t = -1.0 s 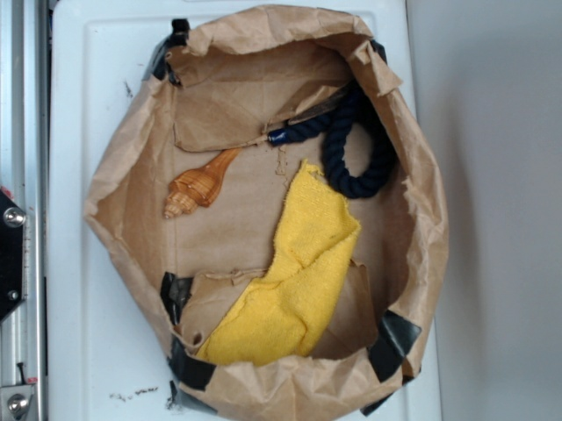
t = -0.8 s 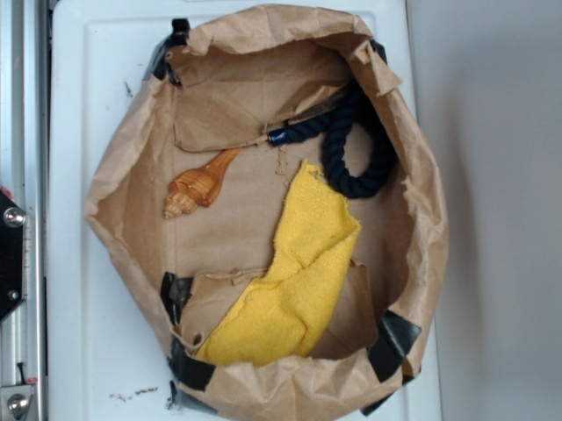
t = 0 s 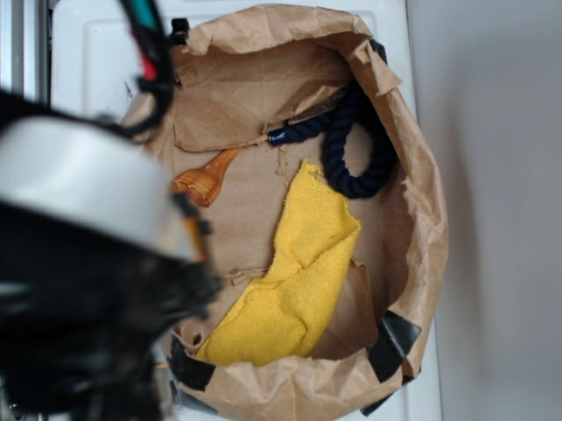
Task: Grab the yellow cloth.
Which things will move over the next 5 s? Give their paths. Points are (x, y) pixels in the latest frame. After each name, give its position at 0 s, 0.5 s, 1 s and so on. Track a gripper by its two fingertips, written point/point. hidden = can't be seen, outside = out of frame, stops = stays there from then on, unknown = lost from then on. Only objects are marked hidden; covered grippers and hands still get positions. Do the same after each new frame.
black robot gripper: (35, 294)/(140, 294) (171, 235)/(276, 235) (196, 224)/(301, 224) (230, 236)/(317, 234) (255, 256)/(325, 253) (280, 260)/(338, 255) (255, 261)/(321, 258) (247, 232)/(317, 225) (239, 203)/(314, 193) (272, 220)/(339, 209) (303, 224)/(364, 215)

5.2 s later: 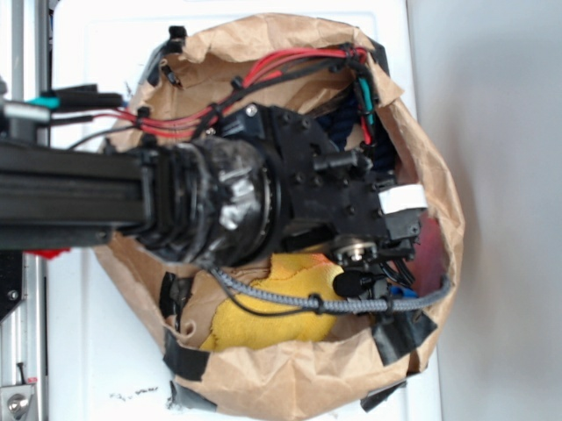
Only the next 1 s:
yellow cloth: (294, 277) (292, 281) (286, 286)
black robot gripper: (316, 225)/(373, 218) (330, 225)/(350, 221) (306, 221)/(327, 218)

